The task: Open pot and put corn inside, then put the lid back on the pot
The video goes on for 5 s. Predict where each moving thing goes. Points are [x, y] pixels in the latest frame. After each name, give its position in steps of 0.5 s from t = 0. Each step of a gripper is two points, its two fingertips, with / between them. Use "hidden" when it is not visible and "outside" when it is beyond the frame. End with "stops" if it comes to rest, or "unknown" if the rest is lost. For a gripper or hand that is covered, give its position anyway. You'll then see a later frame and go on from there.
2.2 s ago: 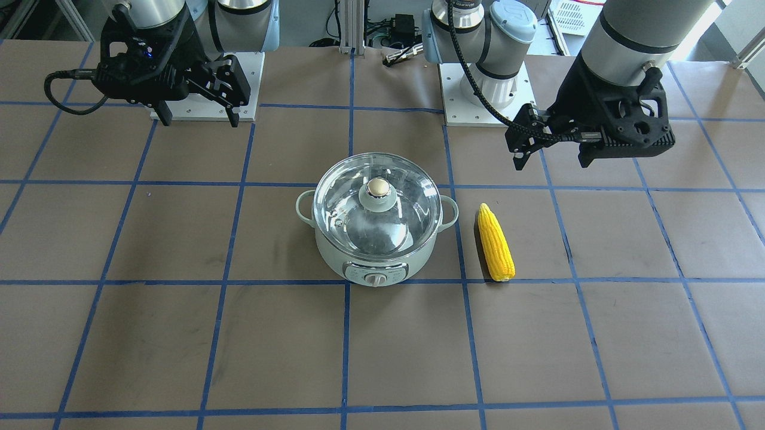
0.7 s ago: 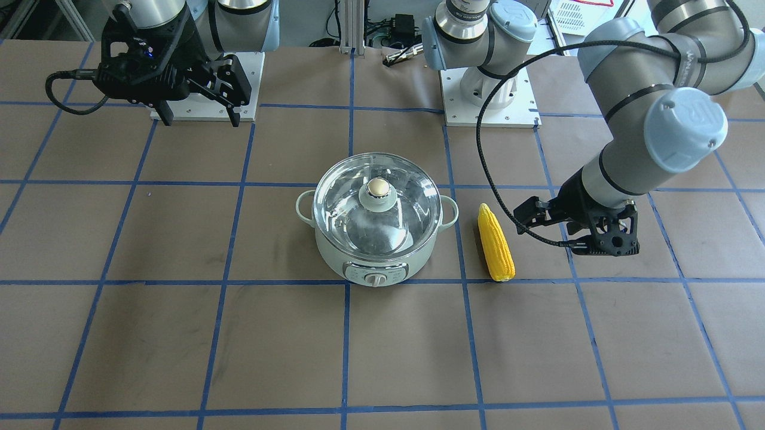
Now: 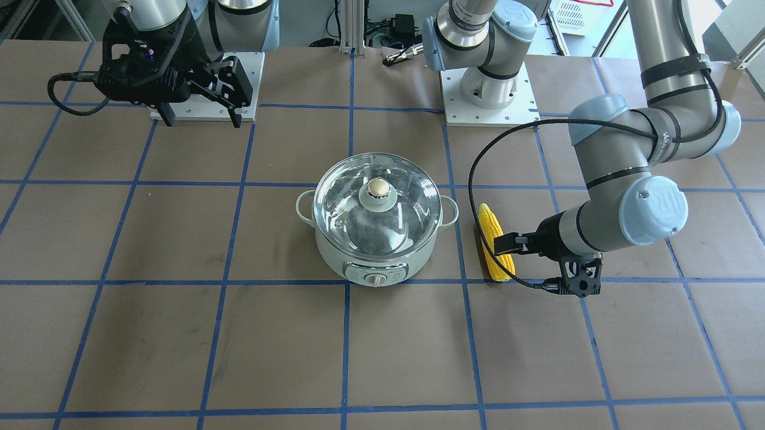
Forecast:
glass pot lid: [377, 203] [377, 203] [377, 203] [377, 203] [377, 203] [377, 203] [377, 203] [338, 181] [271, 156] [216, 140] [215, 139]
yellow corn cob: [495, 244] [495, 244] [495, 244] [492, 244] [501, 235] [527, 212] [555, 185] [561, 173] [508, 170] [446, 173] [417, 190]
robot's left gripper: [538, 250]/[498, 250] [528, 255]/[490, 255] [518, 250]/[482, 251] [512, 250]/[479, 251] [506, 247]/[489, 248] [539, 216]/[523, 217] [569, 187]/[553, 188] [572, 181]/[556, 182] [529, 179]/[513, 182] [439, 176]/[422, 177] [400, 185]/[384, 185]
robot's right gripper: [237, 127]/[175, 125] [287, 157]/[229, 151] [382, 196]/[330, 190] [405, 202]/[358, 198] [399, 203]/[365, 200] [394, 200]/[365, 197] [392, 197]/[366, 196] [365, 173]/[336, 172] [263, 129]/[230, 126] [228, 121]/[195, 118] [227, 121]/[194, 118]

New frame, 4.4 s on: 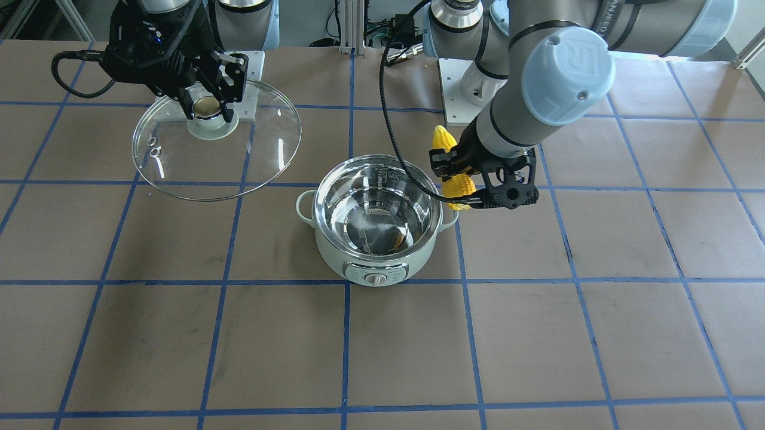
glass pot lid: [216, 140] [215, 139] [214, 138] [214, 134] [214, 129] [214, 129] [213, 130] [214, 131] [219, 138] [250, 150] [306, 168]
yellow corn cob: [453, 168] [424, 186] [395, 203] [382, 214] [383, 220] stops
robot's left gripper: [461, 175]/[445, 177] [403, 181]/[387, 181] [394, 208]/[378, 208] [391, 217]/[375, 217] [412, 206]/[369, 209] [475, 204]/[424, 208] [557, 194]/[499, 197] [568, 191]/[509, 192] [568, 188]/[509, 189] stops
robot's right gripper: [229, 122]/[196, 118] [227, 121]/[194, 118] [227, 120]/[194, 117] [226, 114]/[193, 112] [226, 111]/[193, 109] [226, 111]/[193, 108] [226, 112]/[193, 109] [226, 113]/[193, 110] [232, 123]/[200, 120] [274, 140]/[243, 136] [363, 171]/[334, 167]

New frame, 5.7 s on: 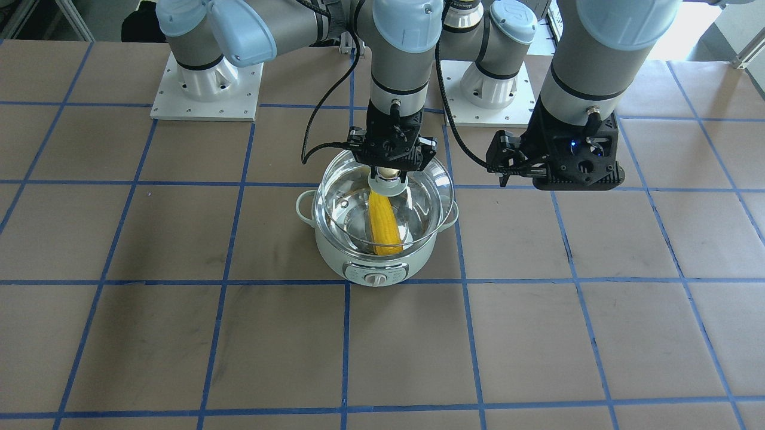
robot's right gripper: [401, 184]/[375, 180] [394, 189]/[369, 185] [390, 192]/[364, 188] [389, 194]/[364, 191] [392, 200]/[367, 196] [391, 200]/[366, 196] [391, 200]/[366, 196] [395, 197]/[370, 194] [397, 197]/[366, 193] [374, 187]/[322, 182] [260, 150]/[200, 144]

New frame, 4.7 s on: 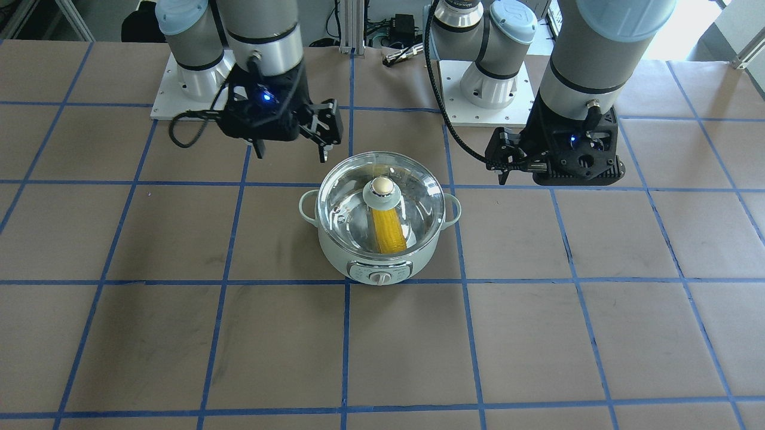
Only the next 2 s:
robot's left gripper: [564, 179]/[504, 181] [567, 186]/[506, 188] [547, 187]/[487, 186] stops
robot's right gripper: [326, 166]/[269, 161] [221, 145]/[159, 139] [211, 142]/[148, 138] stops

